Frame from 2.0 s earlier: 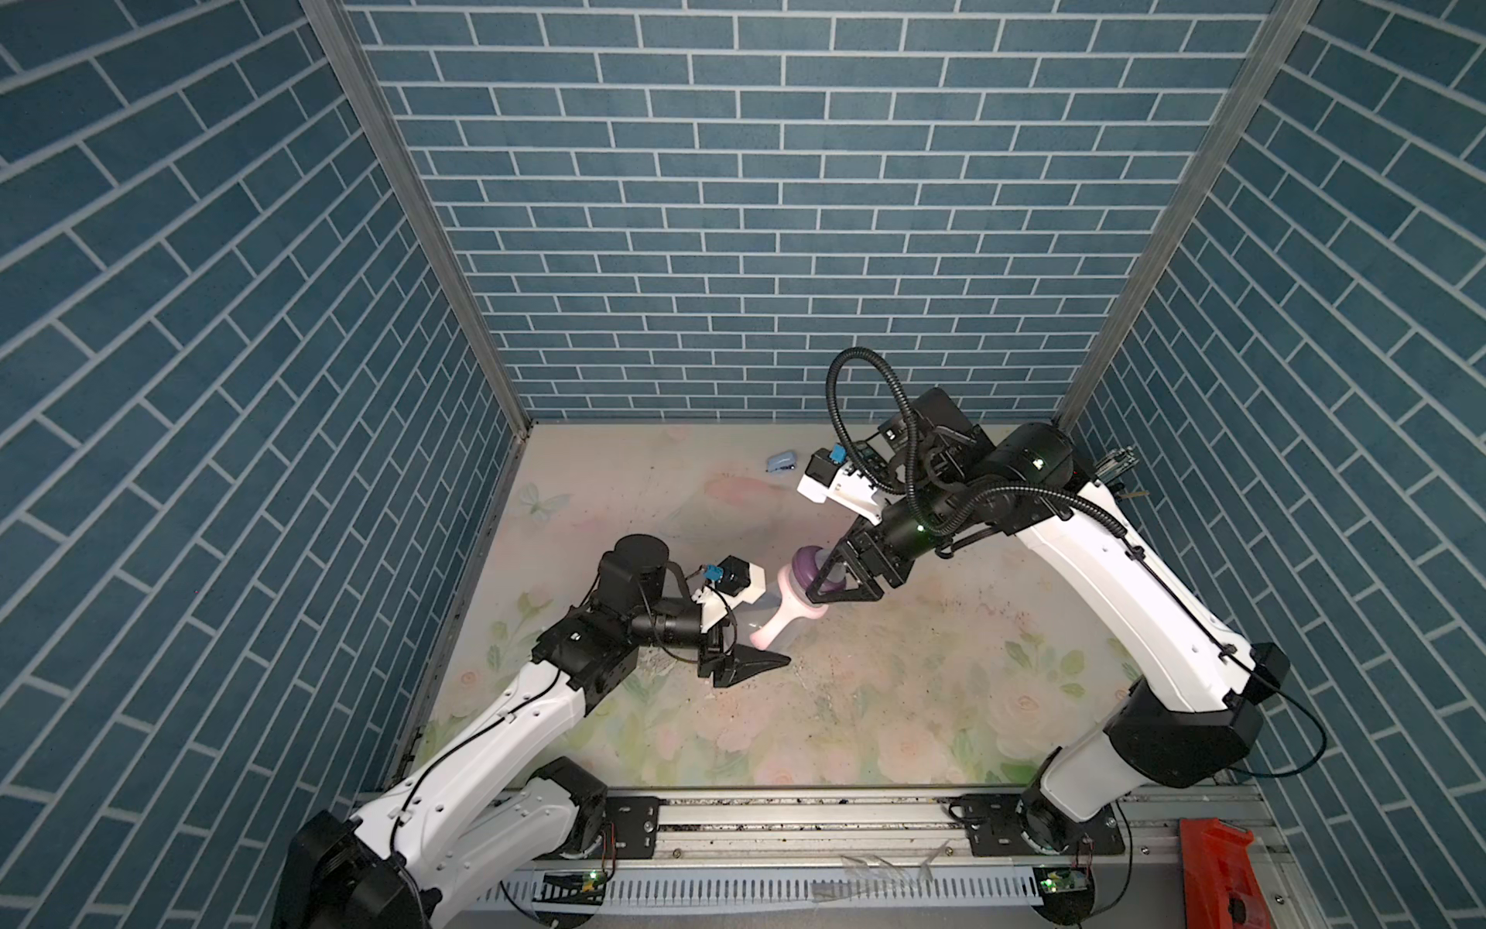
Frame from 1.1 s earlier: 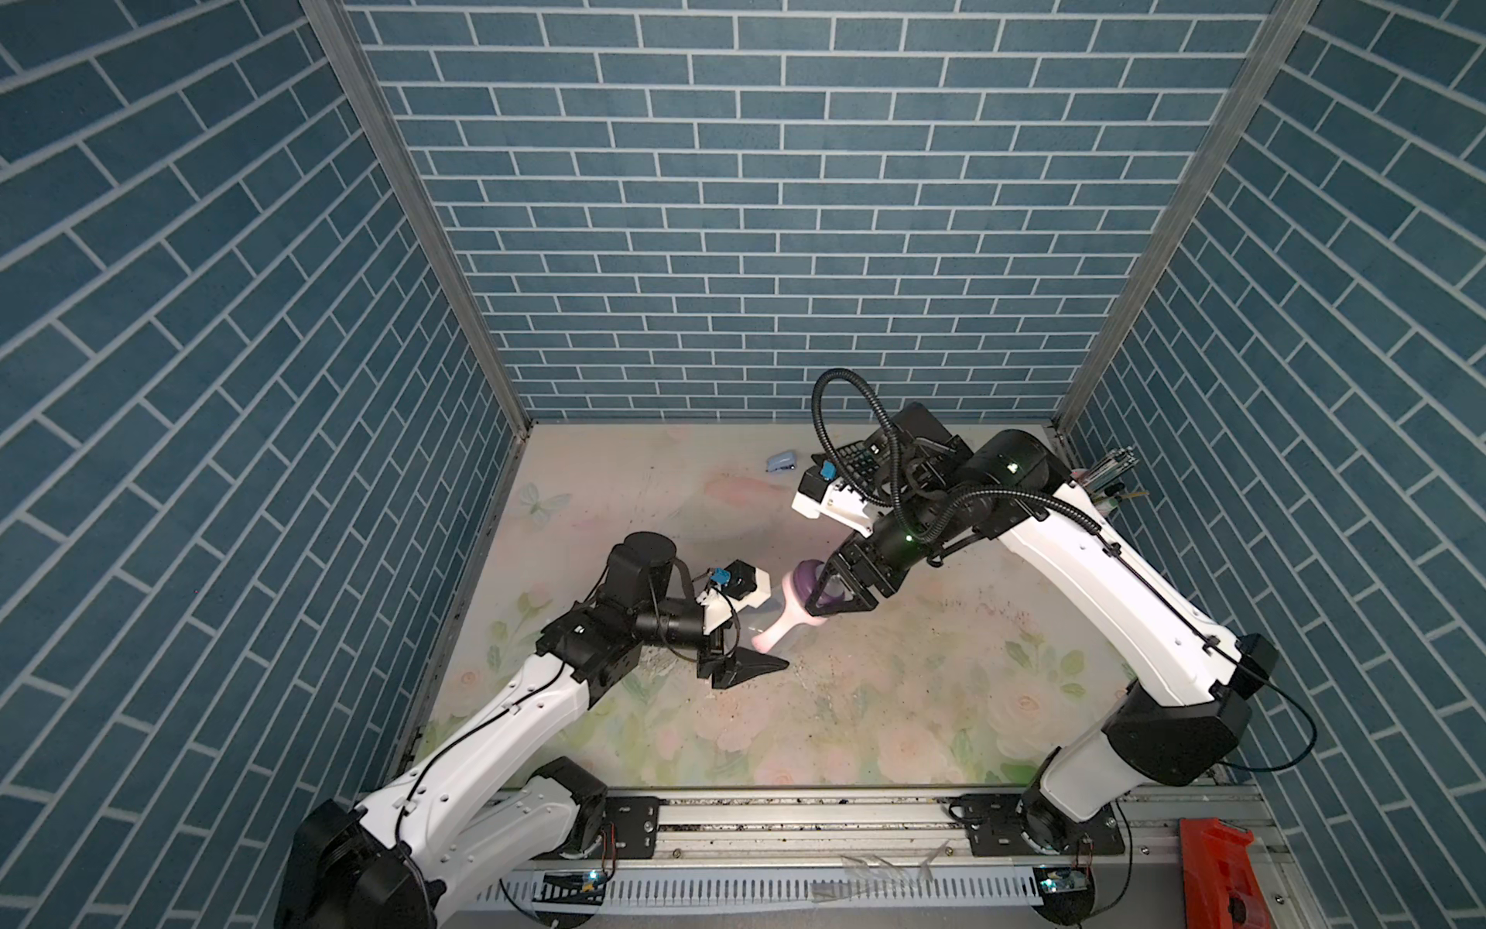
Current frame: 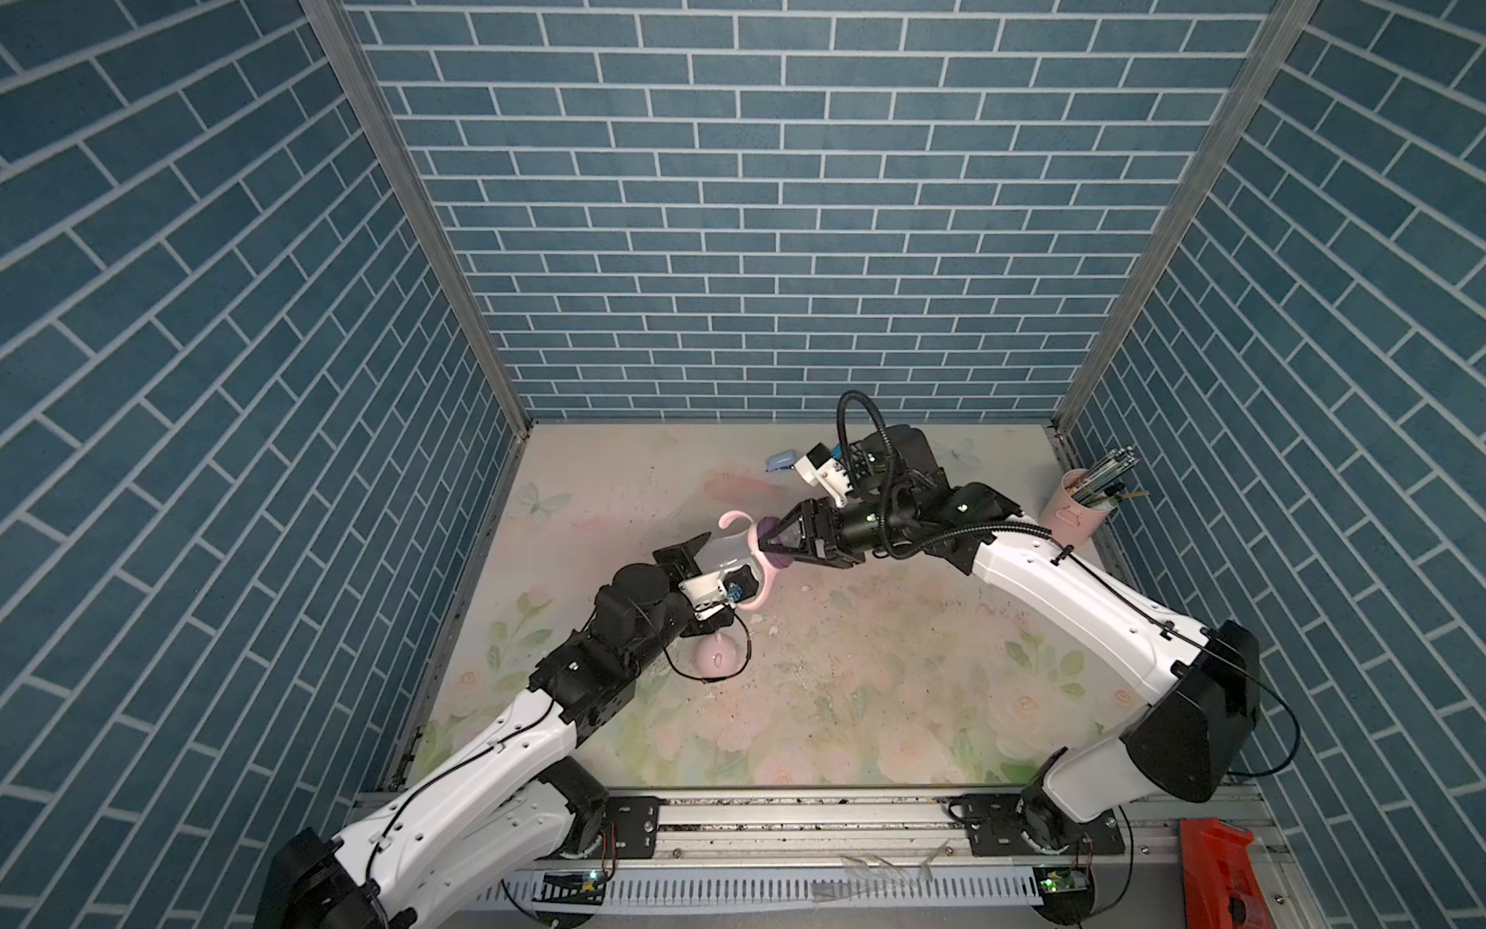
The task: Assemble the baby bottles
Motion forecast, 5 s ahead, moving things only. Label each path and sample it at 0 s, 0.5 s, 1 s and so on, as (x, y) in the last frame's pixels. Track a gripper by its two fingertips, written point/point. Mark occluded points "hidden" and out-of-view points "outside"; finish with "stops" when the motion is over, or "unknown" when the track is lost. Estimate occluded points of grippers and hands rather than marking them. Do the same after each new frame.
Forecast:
clear baby bottle with pink handles: (734, 562) (727, 539) (764, 560) (783, 605) (785, 613) (784, 613) (780, 611) (758, 590) (739, 542) (754, 533) (773, 564)
purple collar with nipple: (776, 541) (769, 513) (810, 530) (841, 582) (843, 595) (841, 595) (836, 592) (812, 566) (784, 523) (804, 511) (823, 535)
robot's left gripper: (714, 537)/(738, 583) (695, 517)/(726, 555) (753, 534)/(782, 587) (795, 589)/(800, 652) (796, 600)/(798, 662) (796, 600)/(798, 662) (795, 599)/(797, 661) (756, 570)/(775, 628) (709, 512)/(734, 557) (730, 504)/(758, 552) (774, 543)/(792, 600)
robot's right gripper: (759, 548)/(782, 556) (743, 510)/(767, 531) (840, 578)/(866, 541) (844, 591)/(859, 529) (838, 636)/(844, 573) (839, 636)/(846, 576) (836, 623)/(843, 578) (805, 590)/(820, 564) (767, 533)/(787, 537) (798, 546)/(828, 535) (839, 572)/(857, 512)

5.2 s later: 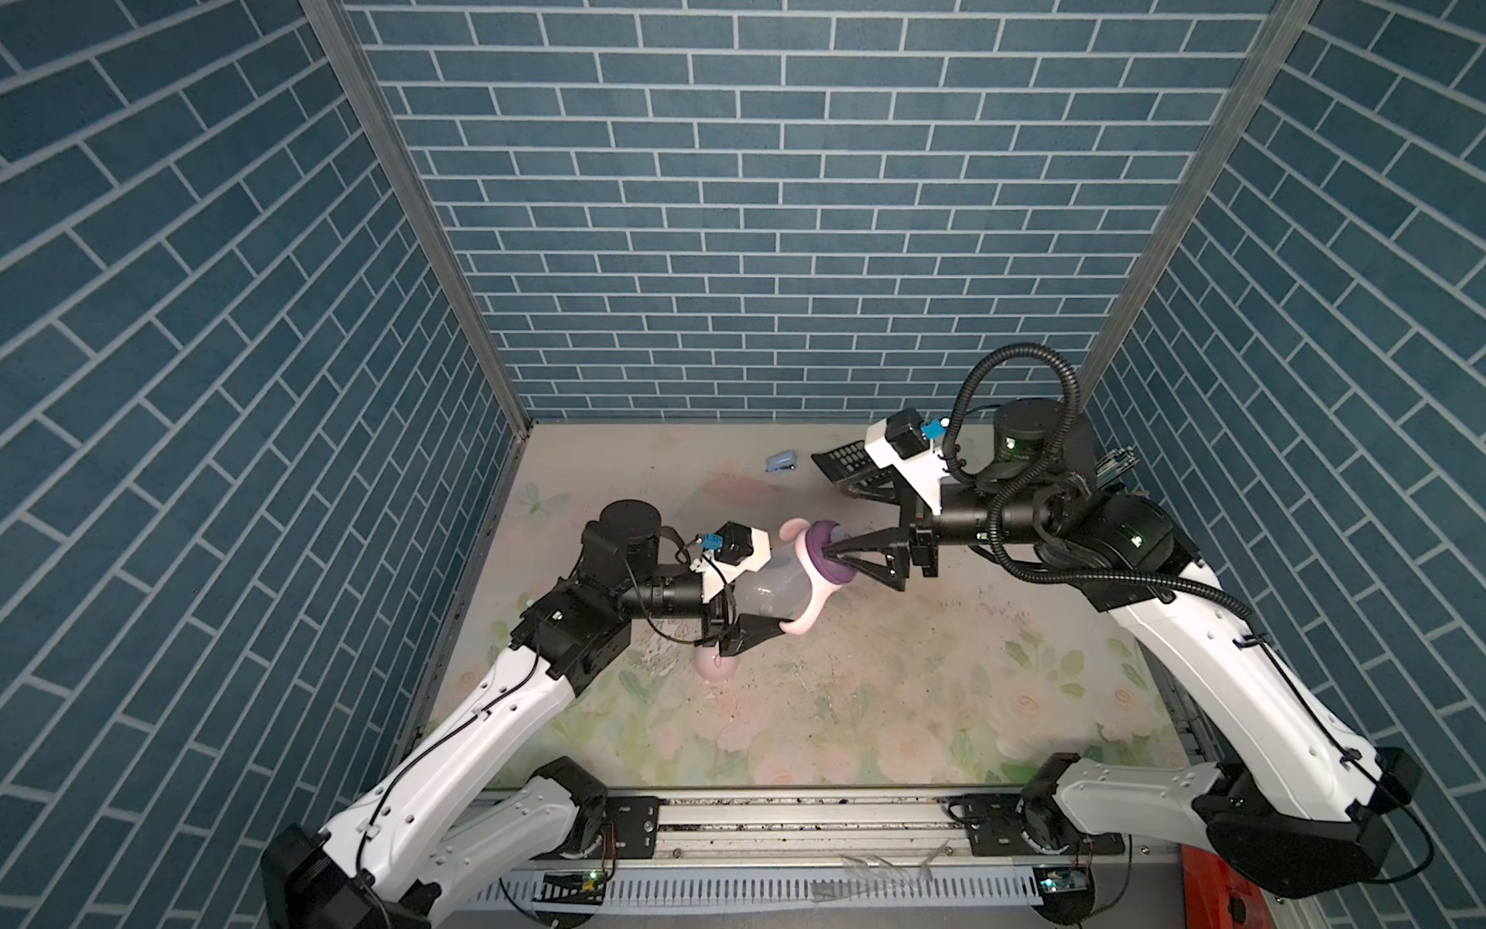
clear baby bottle with pink handles: (783, 583) (783, 591) (783, 597) (783, 598) (777, 594) (759, 582) (744, 563) (769, 574) (779, 568) (786, 560) (795, 553)
purple collar with nipple: (831, 550) (836, 562) (837, 568) (836, 568) (825, 563) (801, 550) (786, 528) (811, 541) (819, 536) (823, 527) (831, 520)
robot's left gripper: (790, 562)/(798, 622) (796, 575)/(797, 636) (795, 585)/(795, 644) (794, 585)/(794, 644) (790, 583)/(793, 641) (762, 568)/(781, 622) (737, 542)/(766, 591) (772, 558)/(790, 615) (806, 569)/(806, 621) (811, 571)/(808, 619) (809, 559)/(810, 613)
robot's right gripper: (824, 552)/(836, 489) (845, 598)/(845, 539) (831, 592)/(833, 541) (832, 599)/(834, 551) (825, 589)/(828, 554) (798, 572)/(807, 544) (788, 550)/(802, 536) (833, 579)/(852, 529) (830, 591)/(820, 524) (813, 568)/(803, 522) (816, 564)/(808, 517)

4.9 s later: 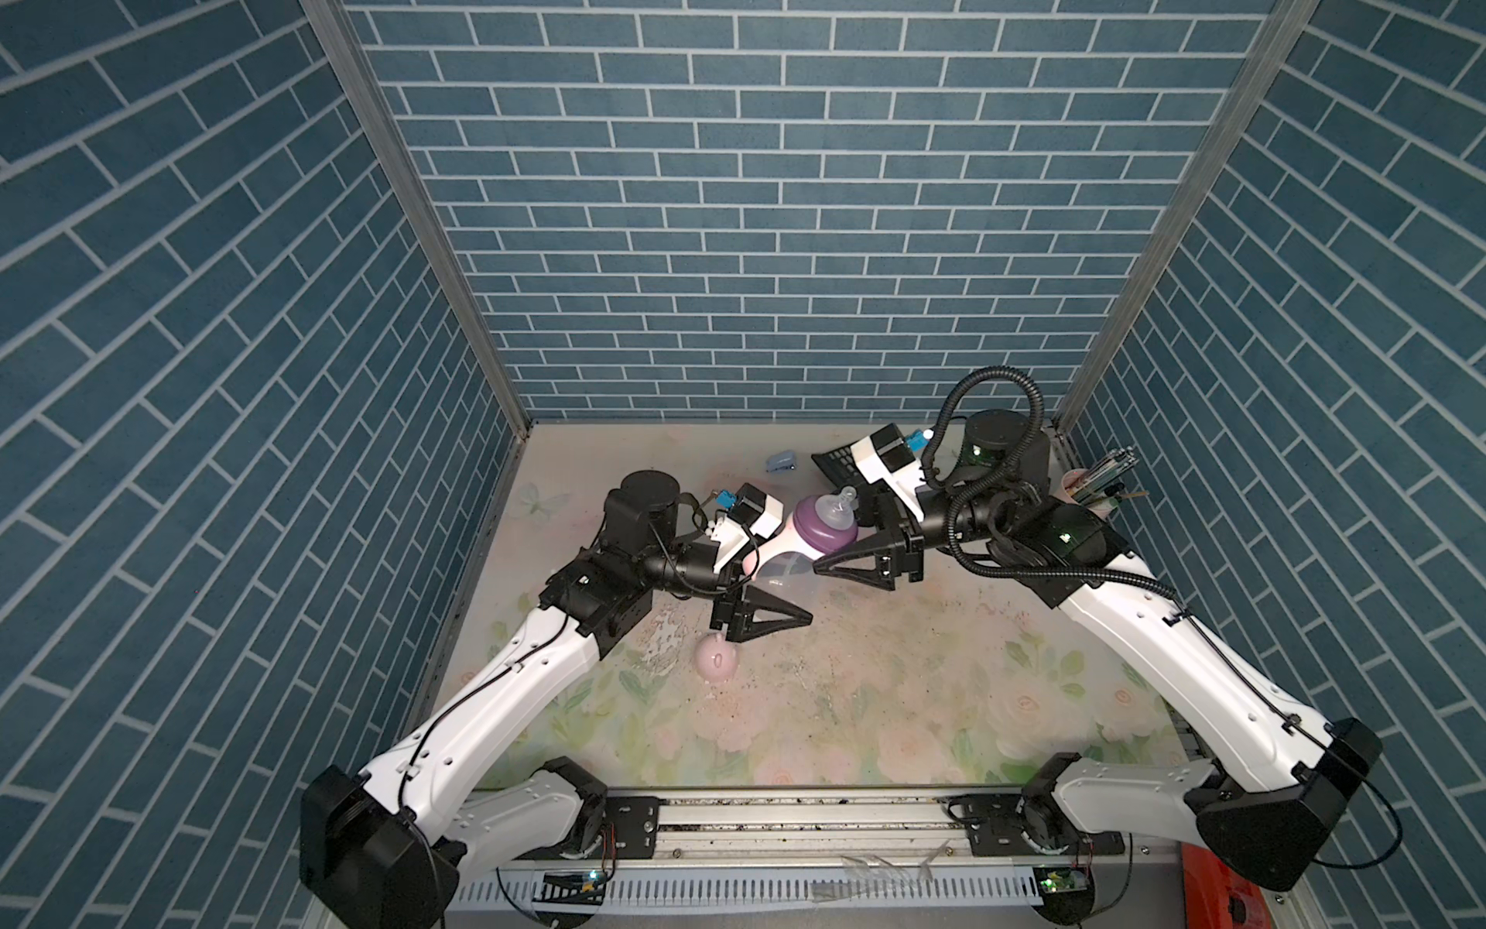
clear baby bottle with pink handles: (792, 553) (813, 552) (838, 551) (825, 561) stops
robot's left gripper: (812, 566)/(810, 615) (772, 542)/(798, 595) (672, 555)/(728, 582) (631, 553)/(695, 570) (627, 563)/(691, 578) (629, 564)/(692, 579) (632, 565)/(695, 581) (652, 596)/(709, 609) (681, 636)/(738, 650) (693, 646)/(744, 658) (702, 650)/(742, 661)
robot's right gripper: (814, 564)/(805, 518) (831, 553)/(841, 509) (834, 556)/(863, 529) (814, 556)/(843, 534) (803, 555)/(830, 533) (803, 557)/(830, 535) (801, 572)/(839, 538) (863, 565)/(914, 535) (891, 589)/(947, 567) (901, 589)/(958, 569) (904, 588)/(961, 569)

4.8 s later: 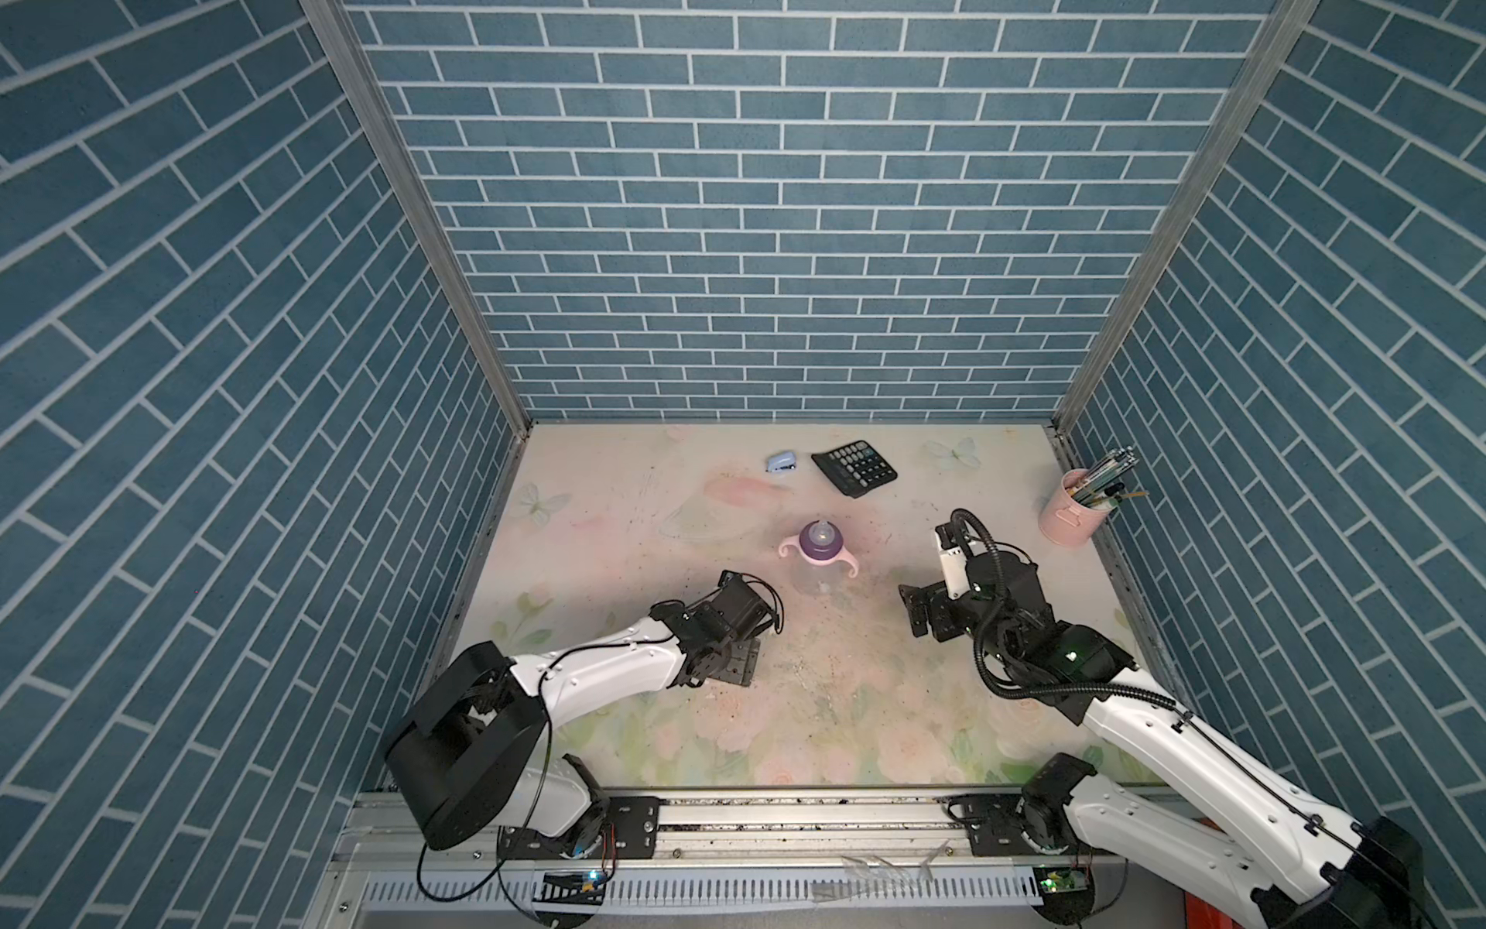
robot's left gripper: (699, 647)/(744, 659) (706, 645)/(743, 656) (758, 520)/(796, 540) (808, 500)/(838, 526) (808, 506)/(837, 532) (811, 512)/(838, 538) (809, 509)/(841, 539) (809, 498)/(846, 529) (754, 491)/(794, 505) (772, 494)/(805, 503) (783, 504)/(814, 512)
robot's right gripper: (902, 588)/(959, 568) (906, 589)/(963, 570) (914, 592)/(972, 578) (918, 598)/(976, 587) (920, 602)/(977, 592) (920, 602)/(977, 592) (918, 604)/(975, 593) (901, 596)/(948, 584) (842, 504)/(862, 496) (824, 510)/(840, 503) (825, 505)/(839, 500)

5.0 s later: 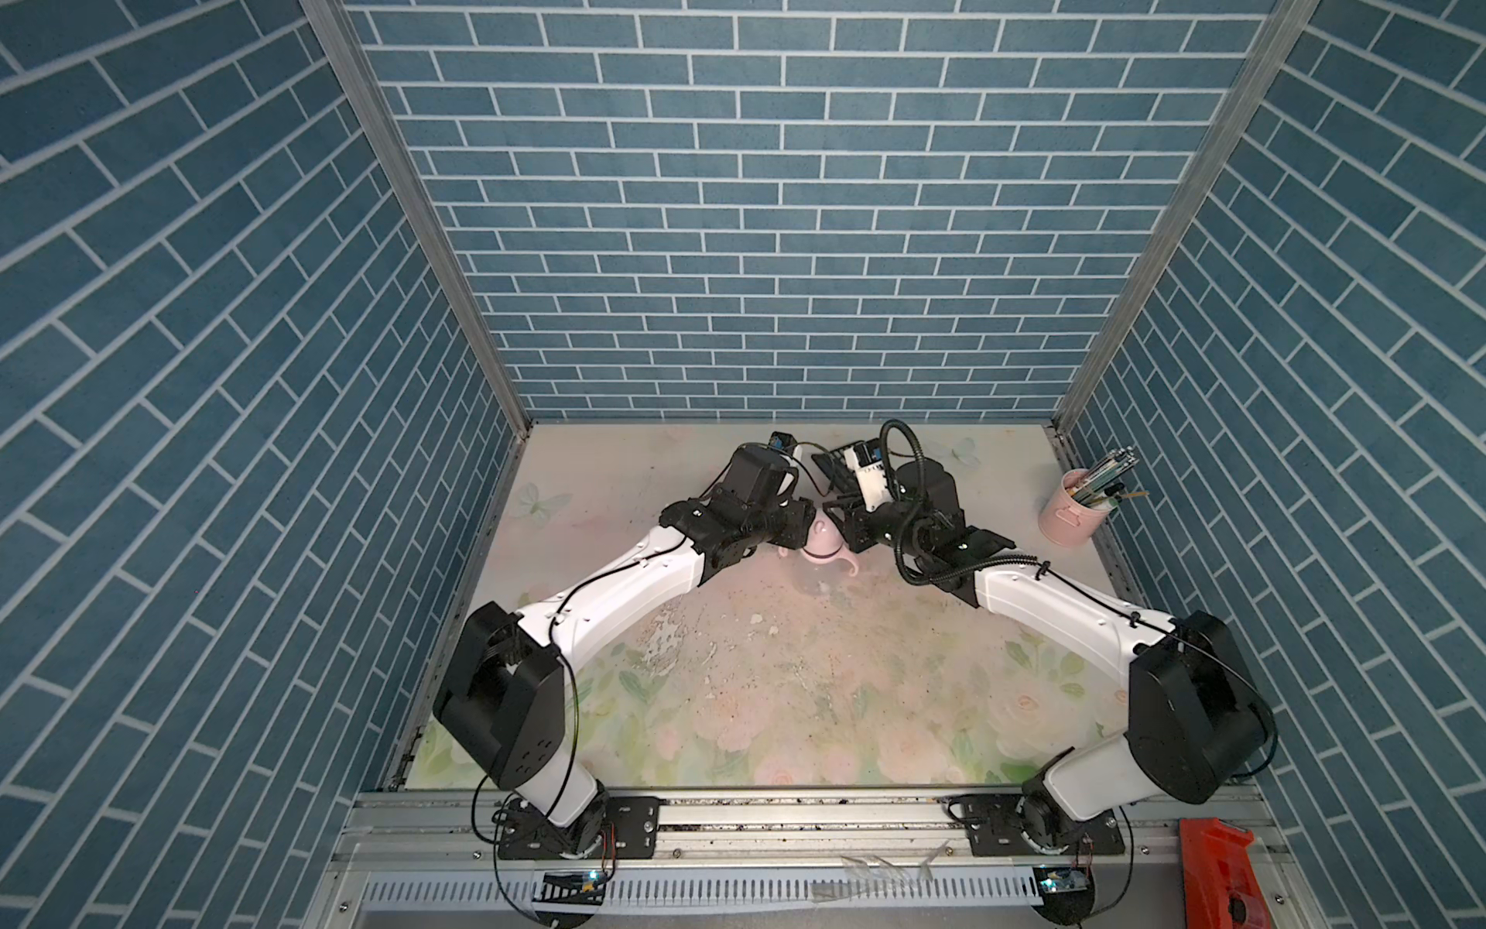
robot's left gripper: (783, 504)/(813, 512) (789, 509)/(820, 516) (796, 508)/(822, 514) (800, 510)/(823, 514) (801, 512)/(823, 517) (787, 509)/(821, 515) (733, 507)/(772, 515) (666, 531)/(714, 538) (630, 556)/(688, 563) (597, 566)/(662, 569) (560, 584)/(620, 580)
robot's right gripper: (825, 505)/(839, 499) (817, 508)/(831, 503) (820, 507)/(832, 504) (823, 510)/(833, 508) (823, 512)/(833, 510) (820, 510)/(830, 508) (811, 515)/(821, 512) (821, 509)/(831, 506) (821, 508)/(837, 503) (855, 466)/(879, 457) (989, 547)/(1038, 549)

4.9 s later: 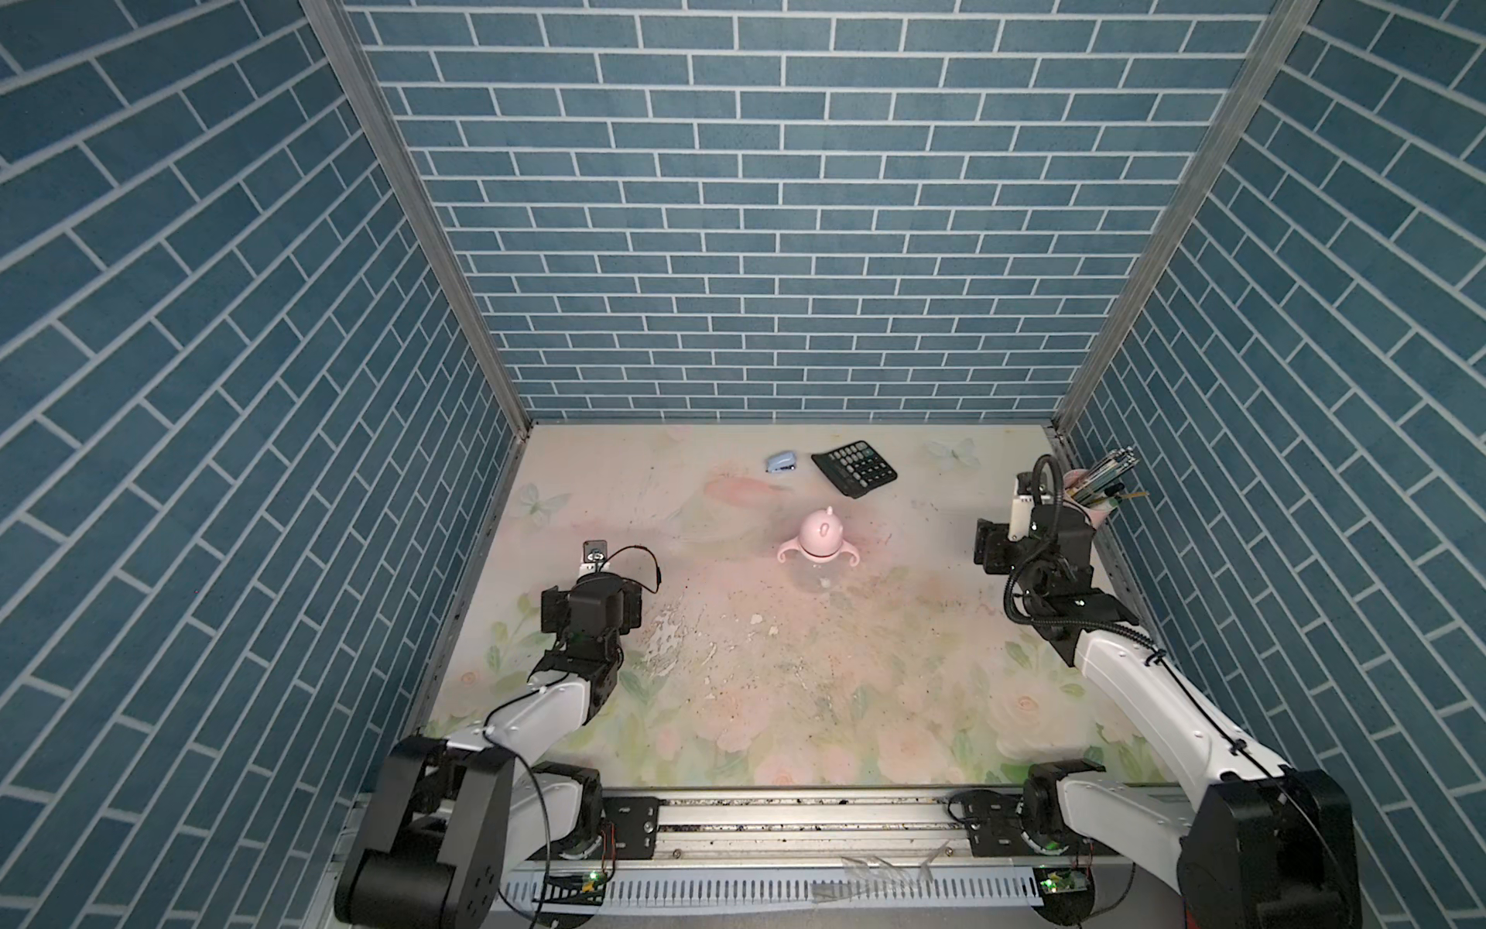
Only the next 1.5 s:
robot's left gripper: (559, 588)/(619, 584) (569, 562)/(627, 557) (569, 543)/(627, 539) (571, 544)/(628, 540)
robot's right gripper: (979, 522)/(1027, 522) (1003, 557)/(1051, 564) (990, 546)/(1046, 553) (985, 543)/(1040, 549)

